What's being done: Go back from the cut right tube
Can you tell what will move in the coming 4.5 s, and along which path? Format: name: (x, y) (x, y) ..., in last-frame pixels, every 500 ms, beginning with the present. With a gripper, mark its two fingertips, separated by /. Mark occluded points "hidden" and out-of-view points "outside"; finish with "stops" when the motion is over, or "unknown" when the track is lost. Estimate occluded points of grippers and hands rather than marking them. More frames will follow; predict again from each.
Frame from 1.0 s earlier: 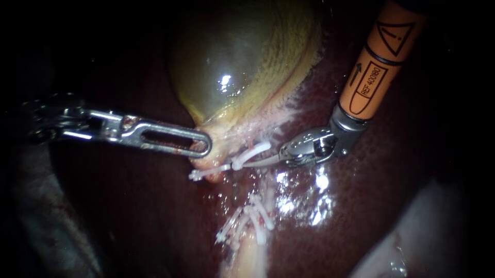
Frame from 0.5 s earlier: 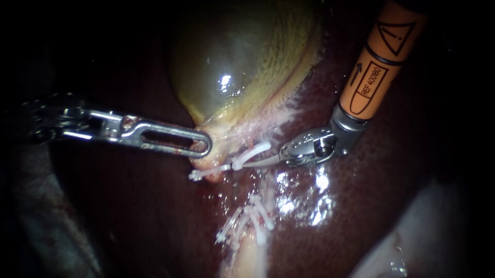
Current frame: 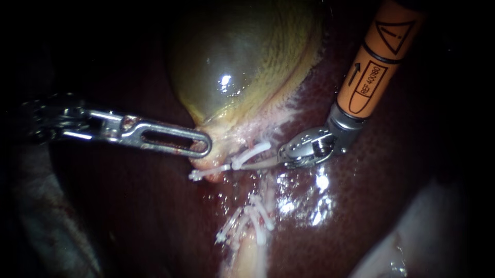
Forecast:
green gallbladder with clipped stumps: (243, 71) (243, 71) (243, 71) (243, 71) (243, 72) (246, 73) (251, 76) (253, 76) stops
left gripper: (211, 145)/(208, 148) (211, 145)/(208, 148) (211, 145)/(208, 148) (211, 145)/(208, 148) (213, 147)/(210, 149) (222, 150)/(218, 153) (242, 158)/(238, 160) (251, 160)/(247, 162) (256, 157)/(252, 159) (259, 153)/(255, 156)
right gripper: (236, 166)/(237, 168) (239, 161)/(237, 177) (256, 161)/(257, 180) (272, 160)/(277, 184) (298, 151)/(305, 177) (313, 146)/(322, 173) stops

